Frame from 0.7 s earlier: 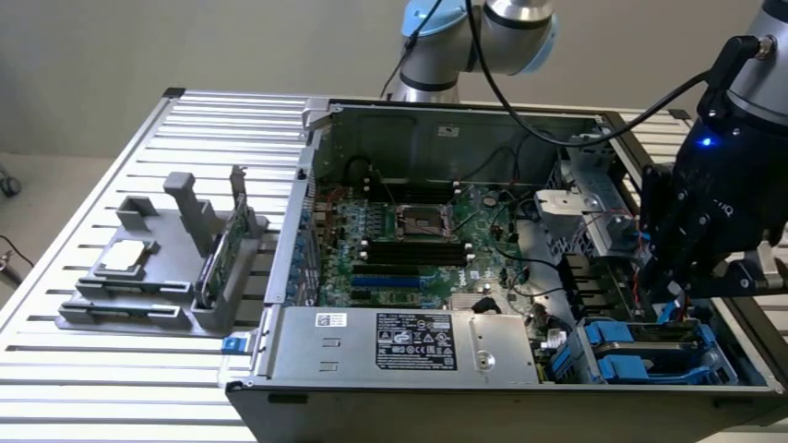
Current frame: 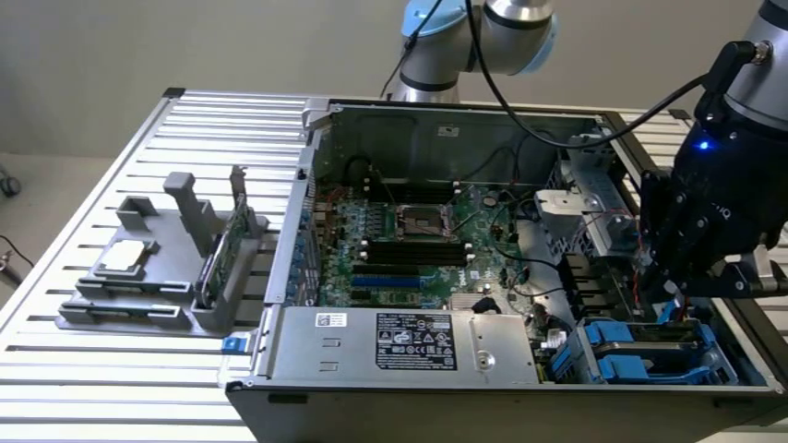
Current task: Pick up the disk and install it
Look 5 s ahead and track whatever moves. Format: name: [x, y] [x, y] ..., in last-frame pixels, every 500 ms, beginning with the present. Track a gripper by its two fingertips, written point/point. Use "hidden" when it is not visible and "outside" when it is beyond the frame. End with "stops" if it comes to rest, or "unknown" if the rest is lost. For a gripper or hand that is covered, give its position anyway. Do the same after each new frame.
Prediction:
gripper: [659, 305]/[654, 296] [657, 305]/[653, 298] [657, 308]/[652, 301] [657, 315]/[653, 308] [658, 318]/[654, 311] [657, 317]/[653, 310] [659, 322]/[656, 315] stops

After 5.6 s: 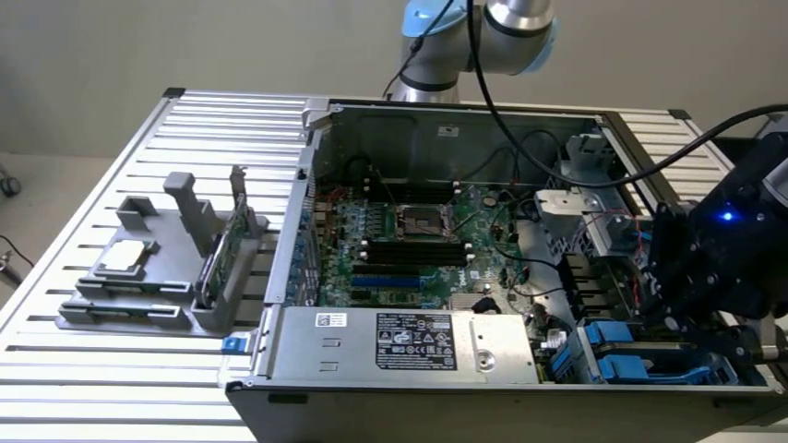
gripper: [659, 330]/[655, 323] [659, 332]/[656, 324] [659, 333]/[655, 326] [659, 334]/[656, 326] [659, 335]/[656, 327] [659, 338]/[656, 330] [660, 341]/[656, 331] [668, 344]/[657, 319] [658, 338]/[648, 314] [641, 336]/[632, 313] [631, 324]/[631, 323]

